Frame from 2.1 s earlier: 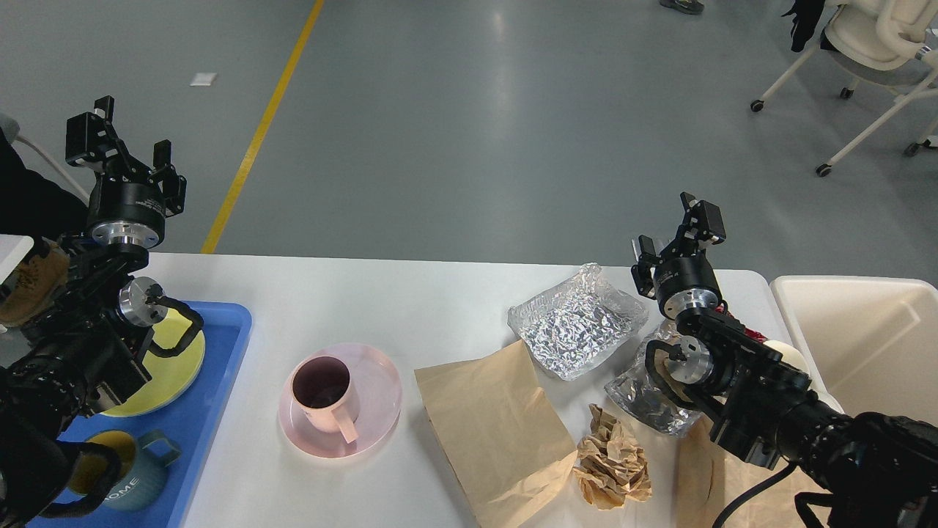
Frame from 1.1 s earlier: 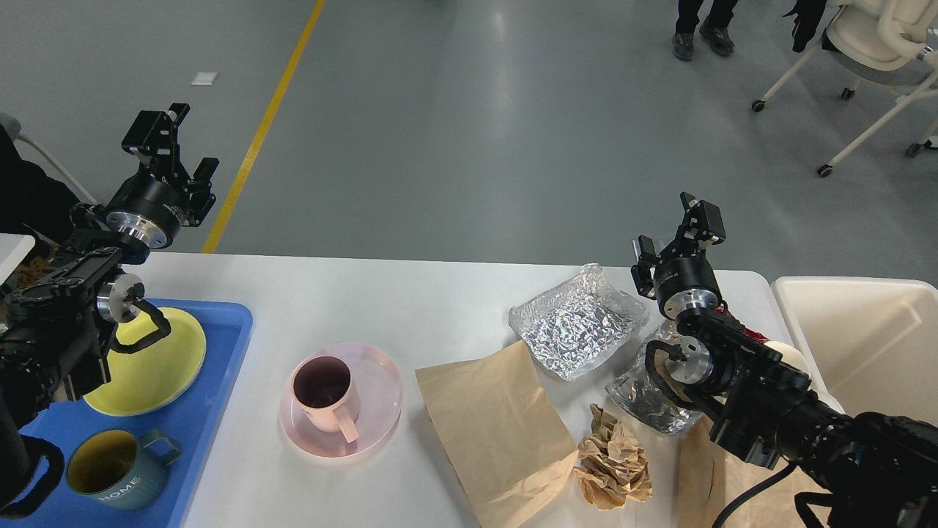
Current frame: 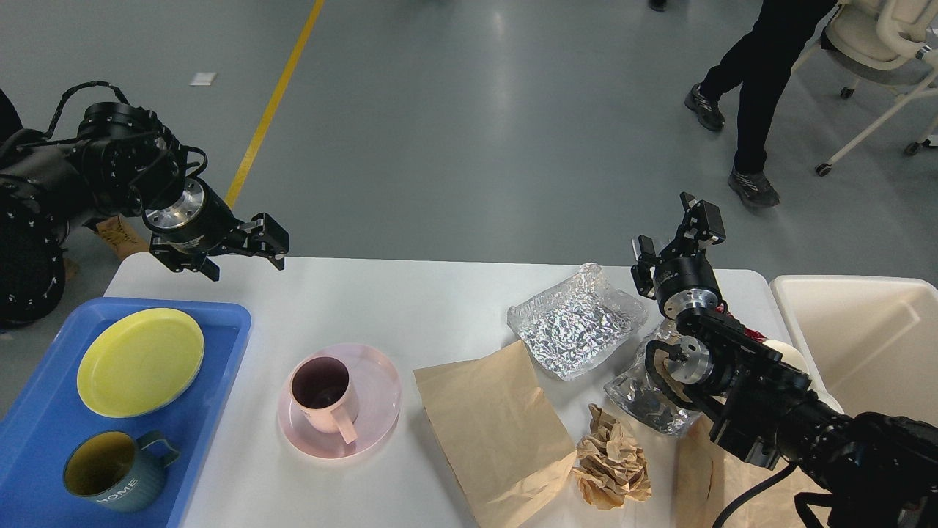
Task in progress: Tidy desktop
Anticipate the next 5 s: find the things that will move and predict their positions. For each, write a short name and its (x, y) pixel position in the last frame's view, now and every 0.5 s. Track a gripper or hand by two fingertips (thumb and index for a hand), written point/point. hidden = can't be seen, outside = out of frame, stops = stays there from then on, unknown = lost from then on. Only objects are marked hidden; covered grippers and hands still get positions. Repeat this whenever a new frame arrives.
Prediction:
pink mug: (325, 396) (325, 396) (325, 396) (325, 396) (325, 396) (298, 378) (246, 341) (193, 305) (92, 374) (26, 428) (8, 448)
human hand on the left: outside outside (11, 56)/(5, 73) (27, 52)/(44, 61) (25, 51)/(45, 60) outside outside outside outside outside outside
robot's left gripper: (275, 258)/(216, 267) (303, 308)/(238, 304) (312, 378)/(250, 372) (316, 371)/(256, 367) (327, 383)/(285, 380) (295, 388)/(295, 388) (299, 357)/(299, 357) (164, 289)/(164, 289) (9, 388)/(9, 388) outside outside

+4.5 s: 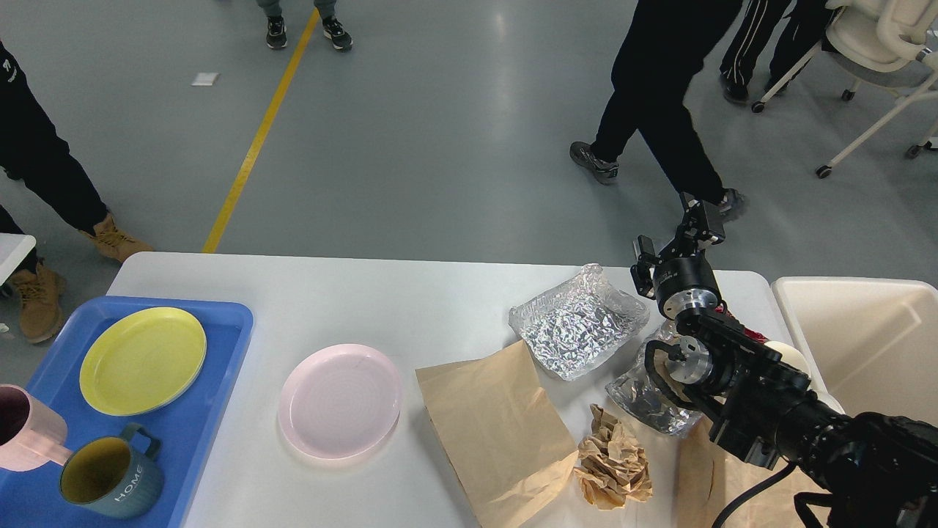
pink mug: (23, 430) (9, 449) (22, 465) (21, 477) stops
robot's left gripper: outside outside outside outside outside (211, 227)/(140, 225) (327, 316)/(267, 312) (300, 359)/(243, 354) (310, 370)/(254, 371) (308, 388)/(258, 390) (277, 409)/(273, 409)

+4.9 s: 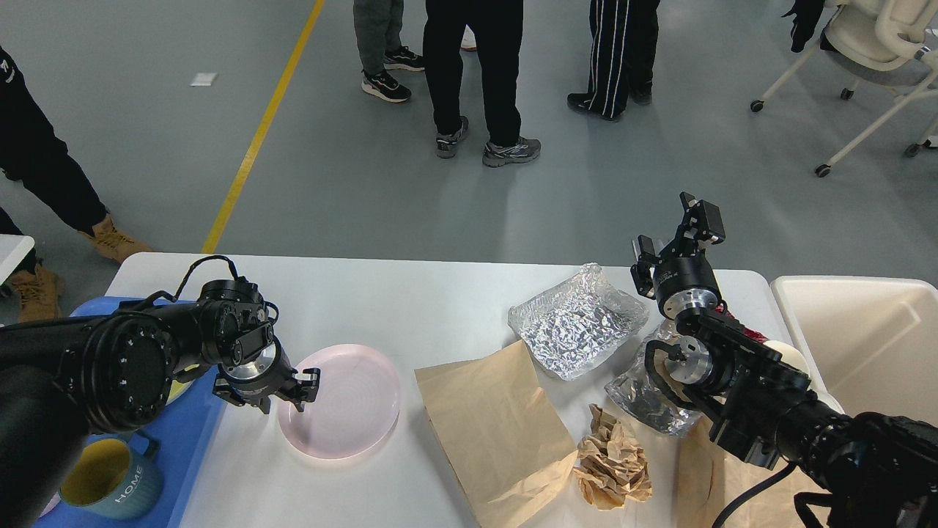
pink plate: (340, 402) (337, 375) (334, 329) (250, 325) (161, 328) (125, 324) (132, 350) (141, 361) stops
robot's left gripper: (282, 403)/(276, 403) (266, 415)/(266, 415) (266, 311)/(266, 311) (200, 222)/(200, 222) (77, 347)/(77, 347) (45, 351)/(45, 351) (57, 377)/(52, 380) (57, 343)/(4, 376) (22, 267)/outside outside outside/(30, 109)

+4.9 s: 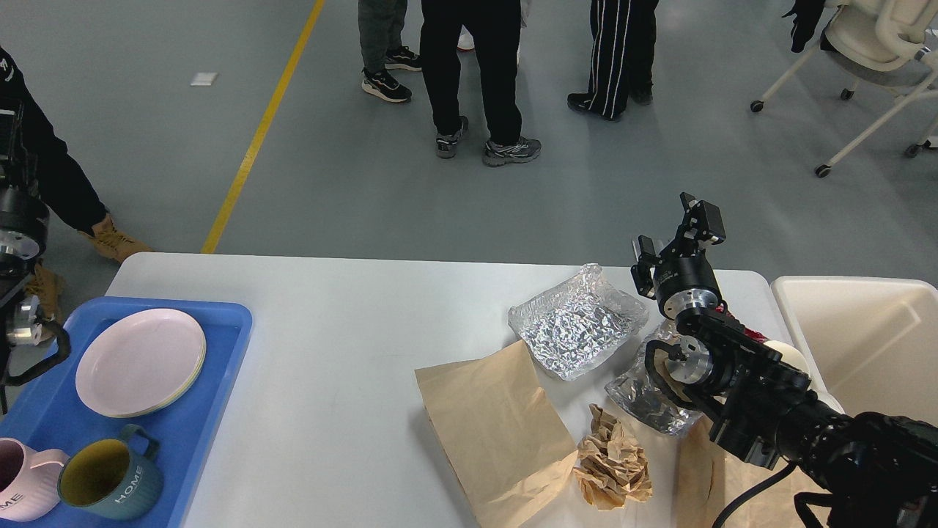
robot's left gripper: (1, 83)/(26, 134) (74, 37)/(139, 86) (119, 52)/(178, 99) (126, 66)/(181, 112) (171, 149)/(217, 188) (171, 177)/(217, 215) stops
robot's right gripper: (688, 193)/(650, 232) (688, 192)/(650, 231) (688, 192)/(650, 231) (688, 192)/(650, 231) (688, 192)/(650, 232) (688, 192)/(650, 231) (688, 192)/(650, 231) (688, 192)/(650, 231) (687, 193)/(650, 232) (724, 160)/(684, 200) (761, 153)/(718, 194)

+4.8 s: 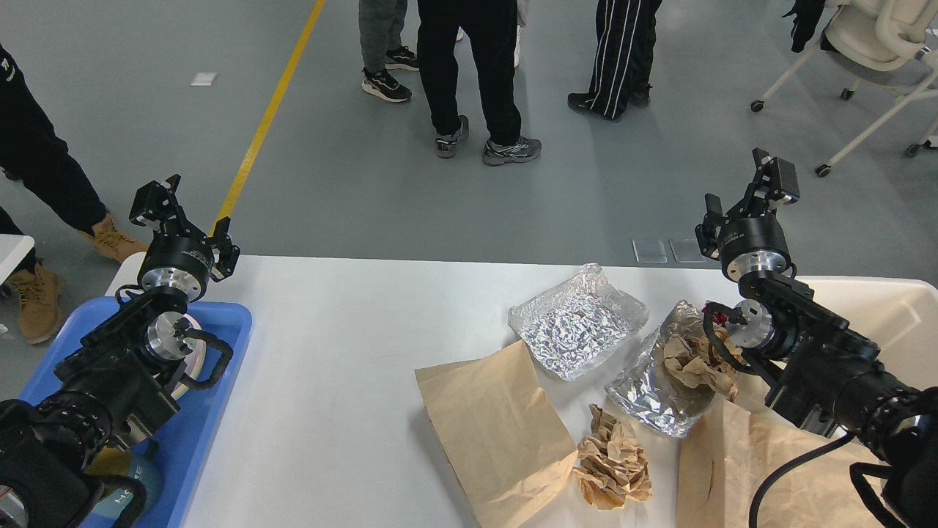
flat brown paper bag: (497, 433) (497, 433) (497, 433) (497, 433) (497, 433) (497, 433) (497, 433) (497, 433) (495, 431) (498, 362) (522, 161)
crumpled brown paper: (613, 461) (613, 461) (613, 461) (613, 461) (613, 461) (613, 461) (613, 461) (613, 461) (608, 463) (597, 470) (594, 471)
robot's right gripper: (763, 149)/(719, 190) (766, 153)/(722, 194) (750, 144)/(709, 187) (666, 157)/(682, 201) (671, 248)/(723, 274) (593, 256)/(659, 270) (538, 342)/(594, 341) (493, 395)/(542, 389) (518, 399)/(518, 399) (502, 369)/(502, 369) (559, 130)/(559, 130)

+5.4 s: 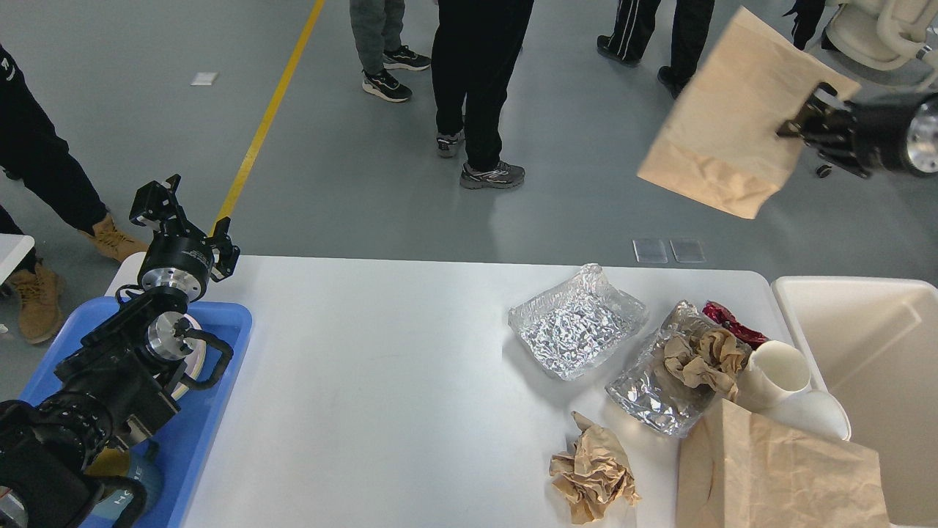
flat brown paper bag: (740, 116) (931, 365) hidden hidden hidden hidden hidden hidden hidden hidden hidden
robot's right gripper: (804, 133)/(804, 133) outside outside (740, 172)/(800, 194) (645, 206)/(717, 216) (772, 312)/(837, 340) (796, 360)/(859, 388) (793, 357)/(841, 378) (805, 379)/(805, 379) (831, 336)/(831, 336) (837, 276)/(875, 299)

